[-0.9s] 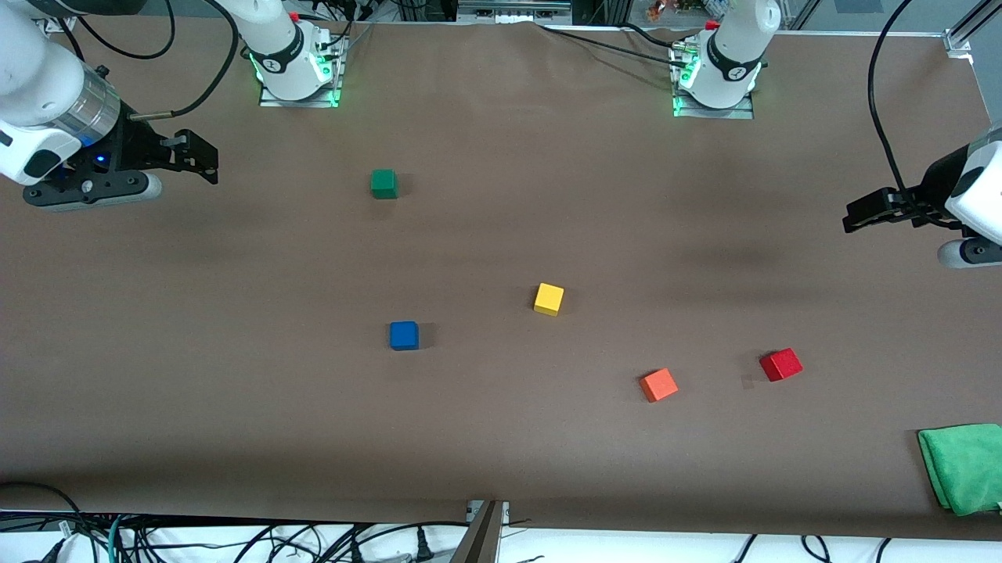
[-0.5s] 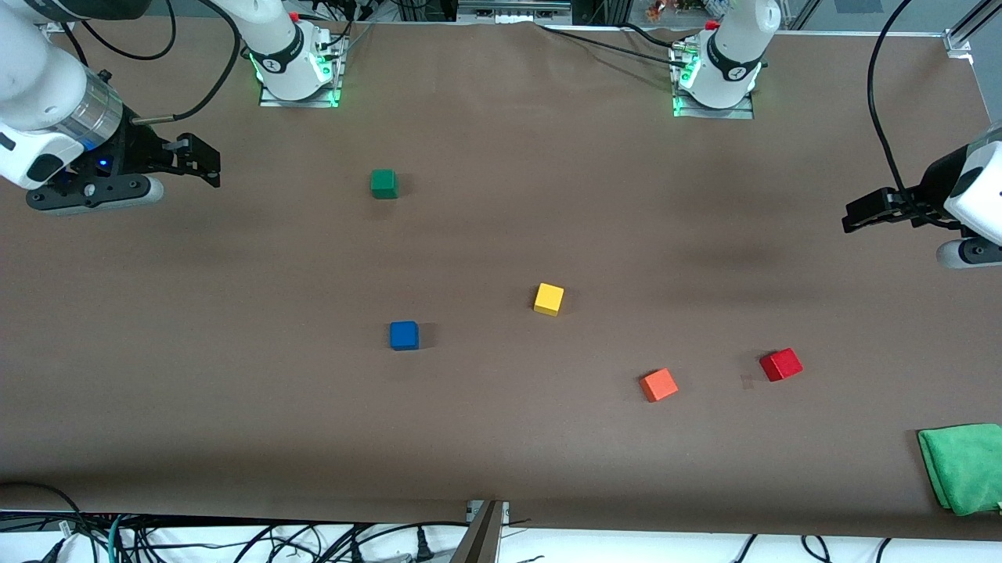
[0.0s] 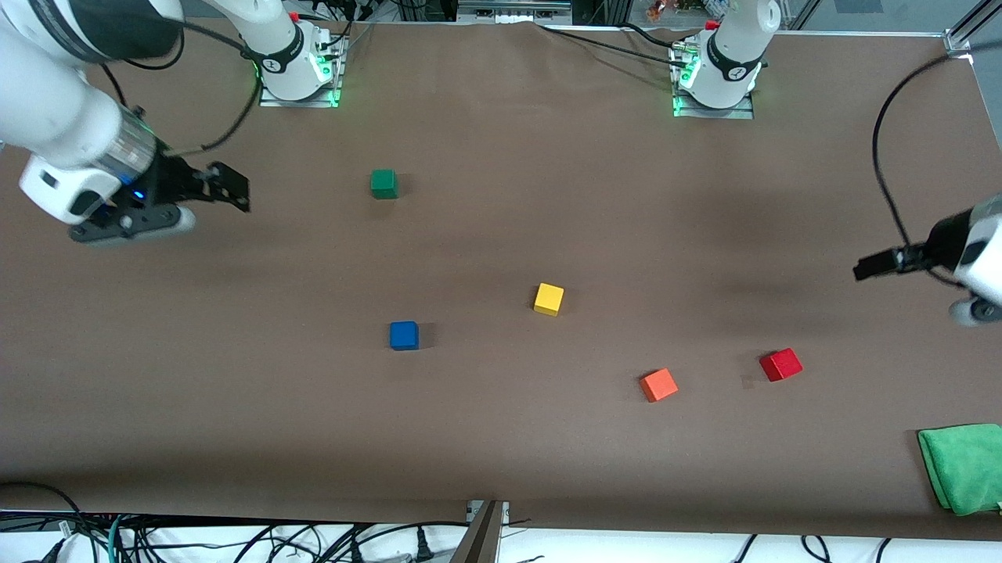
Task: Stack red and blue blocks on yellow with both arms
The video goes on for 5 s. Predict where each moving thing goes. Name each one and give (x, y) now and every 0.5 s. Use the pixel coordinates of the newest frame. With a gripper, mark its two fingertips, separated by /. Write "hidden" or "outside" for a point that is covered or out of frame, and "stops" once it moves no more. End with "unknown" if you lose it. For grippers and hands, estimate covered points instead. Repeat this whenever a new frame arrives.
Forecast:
blue block: (404, 335) (404, 335) (404, 335) (404, 335) (404, 335) (404, 335) (396, 339) (380, 350) (391, 349) (423, 343) (439, 339)
red block: (780, 364) (780, 364) (780, 364) (778, 364) (776, 364) (758, 352) (734, 335) hidden (559, 292) stops
robot's left gripper: (857, 272)/(913, 263) (804, 342)/(848, 333) (778, 360)/(816, 347) (771, 370)/(807, 355) (772, 373)/(798, 361) (760, 365)/(781, 356) (677, 319)/(704, 316) (573, 277)/(599, 282) (540, 289)/(565, 296) stops
robot's right gripper: (184, 216)/(242, 207) (320, 298)/(368, 296) (371, 350)/(415, 351) (378, 357)/(419, 358) (385, 348)/(422, 350) (387, 342)/(417, 344) (387, 343)/(411, 344) (364, 355)/(390, 357) (377, 353)/(403, 355) (409, 350)/(435, 352) (424, 344)/(449, 347)

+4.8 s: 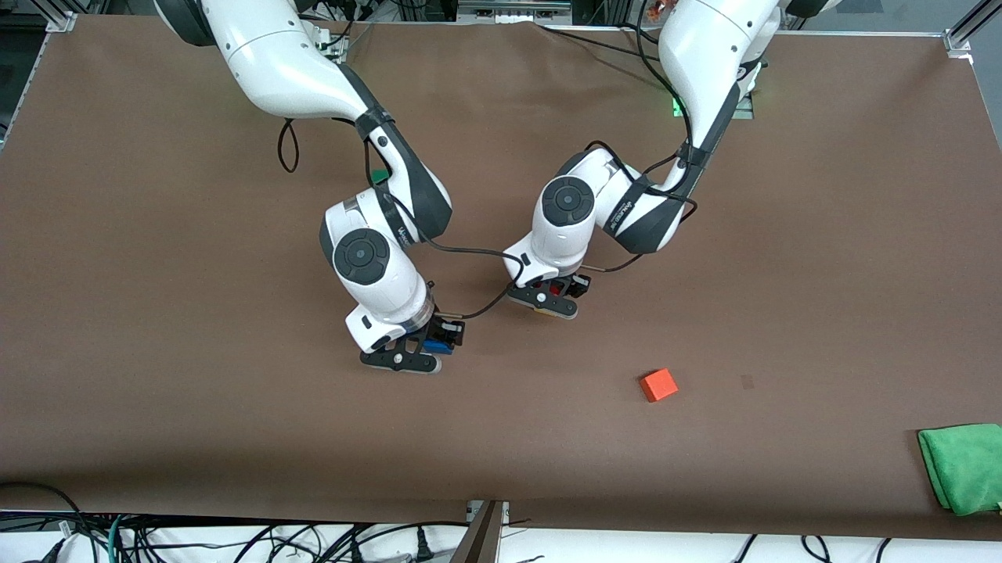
blue block: (440, 338) (436, 342) (443, 339) (487, 313) (531, 286) (552, 278) stops
robot's left gripper: (534, 285)/(559, 293) (535, 287)/(563, 296) (540, 300)/(584, 311) (638, 317)/(694, 318) (814, 263)/(880, 260) (824, 243)/(887, 239) stops
robot's right gripper: (424, 343)/(449, 346) (422, 346)/(448, 349) (429, 343)/(454, 347) (480, 307)/(505, 314) (533, 271)/(556, 282) (540, 278)/(563, 289) (540, 283)/(563, 293) (537, 281)/(569, 296) (513, 275)/(554, 295) (383, 260)/(433, 277) (216, 194)/(271, 197)

